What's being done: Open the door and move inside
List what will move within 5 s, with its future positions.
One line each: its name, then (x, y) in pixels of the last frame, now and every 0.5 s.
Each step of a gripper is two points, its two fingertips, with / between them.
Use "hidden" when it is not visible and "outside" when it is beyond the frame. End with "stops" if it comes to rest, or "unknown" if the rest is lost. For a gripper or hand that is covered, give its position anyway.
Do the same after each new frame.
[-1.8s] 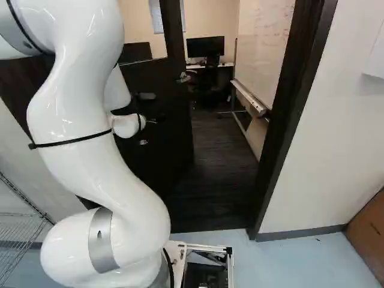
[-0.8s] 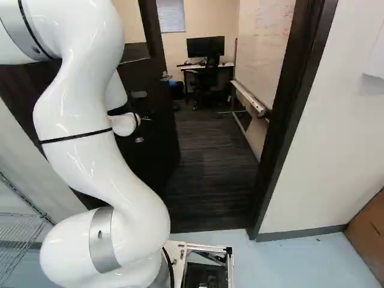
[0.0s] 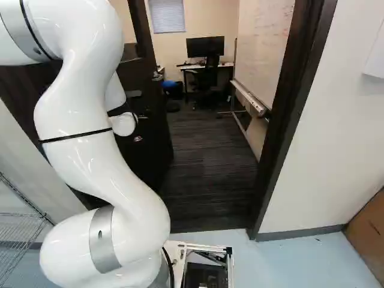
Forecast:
dark wooden door with window: (107, 97) (103, 97) (100, 96) (97, 96) stops
black robot gripper: (125, 109)/(151, 110) (123, 109)/(149, 109) (123, 108)/(150, 109) (123, 108)/(150, 109) (125, 108)/(151, 109) (128, 109)/(155, 110) (131, 110)/(159, 111) (135, 112)/(166, 113) (140, 118)/(176, 119) (144, 126)/(185, 127) (146, 133)/(191, 134)

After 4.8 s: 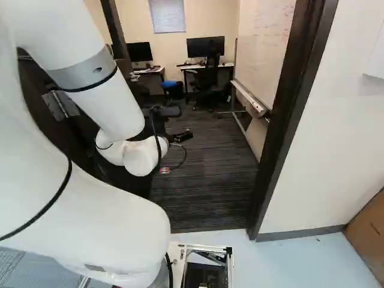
dark wooden door with window: (95, 96) (95, 96) (93, 97) (91, 98) (89, 100) (82, 106) (74, 112) (67, 119) (65, 128) (61, 136) (58, 141)

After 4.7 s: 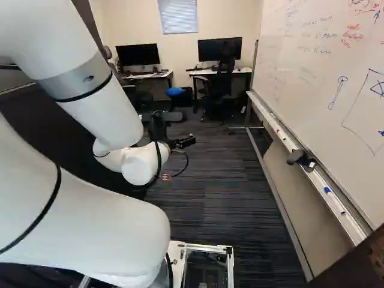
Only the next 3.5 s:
dark wooden door with window: (60, 138) (57, 143) (54, 148) (49, 154) (42, 163) (34, 174) (27, 198) (24, 234)

